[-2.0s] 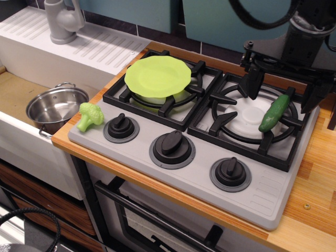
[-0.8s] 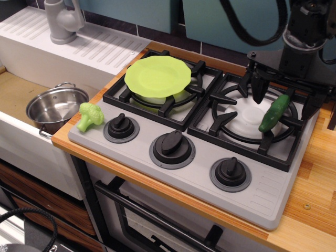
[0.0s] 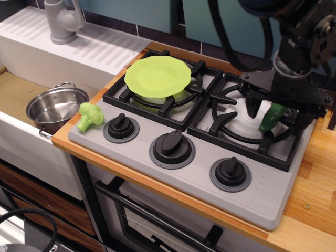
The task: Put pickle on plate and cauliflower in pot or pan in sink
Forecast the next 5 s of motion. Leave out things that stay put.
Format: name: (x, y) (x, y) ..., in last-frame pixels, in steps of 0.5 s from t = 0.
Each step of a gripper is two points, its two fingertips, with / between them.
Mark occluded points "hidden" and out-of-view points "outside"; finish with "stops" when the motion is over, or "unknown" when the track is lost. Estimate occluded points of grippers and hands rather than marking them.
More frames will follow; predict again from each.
dark green pickle: (275, 113) (276, 114) (274, 114) (274, 116) (284, 99) (235, 71) (208, 75) (190, 75) (179, 60) (173, 68) (172, 75)
black robot gripper: (253, 118)/(295, 134) (257, 126)/(294, 137) (258, 129)/(278, 133) (257, 132)/(279, 138) (264, 115)/(287, 124) (217, 81)/(239, 90) (193, 83)/(213, 93) (175, 84)/(193, 94) (165, 69)/(183, 79) (157, 74)/(178, 84) (152, 78)/(178, 89)

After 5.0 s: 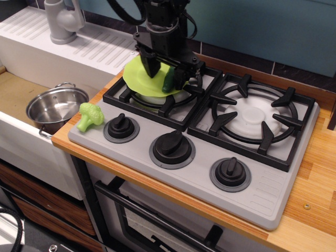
lime green plate: (156, 75) (163, 73) stops
black robot gripper: (152, 78)/(178, 89) (147, 83)/(179, 97) (147, 82)/(181, 97) (143, 67)/(177, 83) (142, 64)/(176, 80) (128, 72)/(161, 88) (105, 85)/(136, 102) (86, 83)/(118, 102) (78, 84)/(108, 102) (71, 102)/(102, 119) (70, 117)/(102, 133)

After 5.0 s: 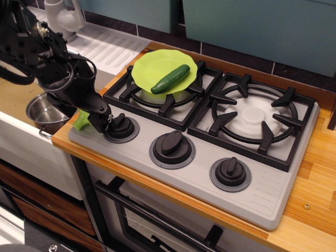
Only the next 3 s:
light green cauliflower: (88, 115) (88, 114) (88, 113) (67, 75) (59, 71) (64, 86) (68, 101)
black robot gripper: (70, 117)/(102, 133) (76, 121)/(99, 132) (75, 120)/(98, 132) (56, 81)/(77, 92) (49, 77)/(69, 86) (45, 88)/(67, 97) (40, 99)/(65, 107)

